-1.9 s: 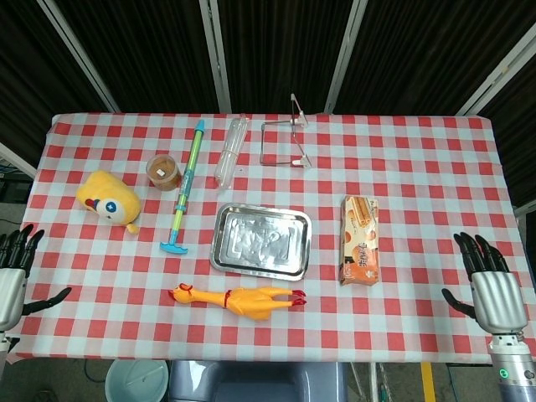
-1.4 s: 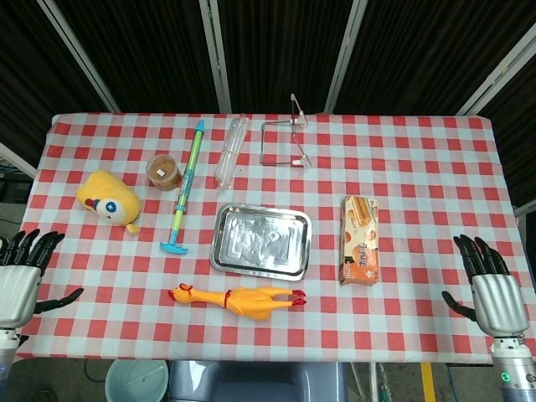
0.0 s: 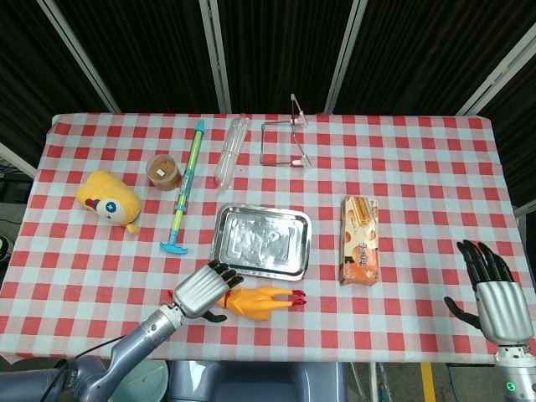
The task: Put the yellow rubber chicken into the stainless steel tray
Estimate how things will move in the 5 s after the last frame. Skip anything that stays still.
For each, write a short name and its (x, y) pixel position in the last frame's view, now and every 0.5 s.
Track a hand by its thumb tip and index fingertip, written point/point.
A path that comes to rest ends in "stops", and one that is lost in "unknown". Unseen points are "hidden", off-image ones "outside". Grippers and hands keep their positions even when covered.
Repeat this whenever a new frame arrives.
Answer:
yellow rubber chicken: (242, 300) (242, 300) (242, 300) (239, 295) (237, 280) (252, 268) (278, 269) (296, 273) stops
left robot hand: (226, 317)/(243, 279) (232, 319)/(245, 284) (236, 314)/(246, 286) (234, 308)/(241, 282) (229, 293)/(235, 267) (241, 281)/(248, 256) (268, 281)/(275, 258) (287, 285)/(293, 263) (293, 284)/(296, 262) stops
right robot hand: (445, 297)/(457, 243) (449, 299)/(464, 245) (455, 302)/(472, 247) (448, 303)/(461, 247) (406, 314)/(407, 253) (357, 321)/(345, 260) (332, 313)/(317, 253) (330, 300)/(315, 243) (325, 300)/(308, 245) (318, 301)/(300, 246) (315, 297)/(298, 242)

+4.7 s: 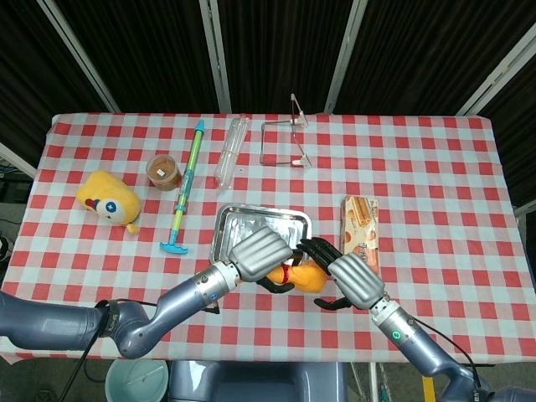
yellow rubber chicken: (300, 275) (300, 273) (301, 271) (301, 272) (301, 274) (301, 273) (302, 268) (304, 269) (303, 271) (301, 274) (286, 273)
left robot hand: (294, 286)/(296, 264) (292, 285)/(294, 263) (295, 281)/(296, 260) (295, 281)/(296, 260) (296, 284)/(296, 263) (294, 282)/(295, 261) (294, 280)/(294, 260) (296, 281)/(296, 261) (295, 282)/(295, 263) (293, 284)/(293, 264) (280, 285)/(280, 265)
right robot hand: (315, 300)/(297, 245) (315, 295)/(298, 240) (314, 295)/(294, 250) (312, 292)/(300, 259) (313, 291)/(301, 260) (314, 291)/(302, 260) (327, 296)/(308, 241) (327, 287)/(311, 248) (327, 281)/(313, 255) (327, 283)/(313, 258) (340, 296)/(323, 245)

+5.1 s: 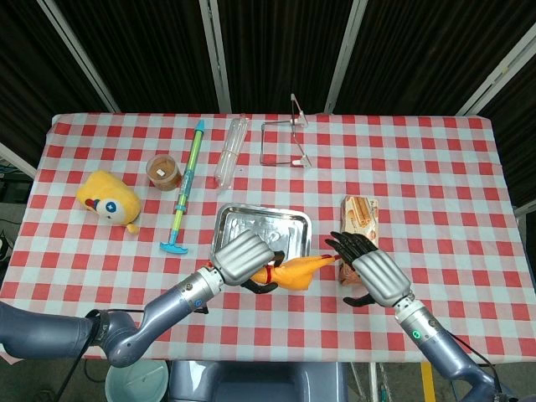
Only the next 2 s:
yellow rubber chicken: (282, 273) (257, 255) (258, 234) (271, 240) (270, 237)
left robot hand: (277, 285)/(277, 265) (253, 266)/(250, 248) (255, 245)/(250, 228) (260, 253)/(271, 212) (230, 253)/(240, 196)
right robot hand: (343, 299)/(326, 241) (374, 283)/(368, 220) (383, 277)/(382, 213) (390, 276)/(394, 211) (404, 272)/(411, 207)

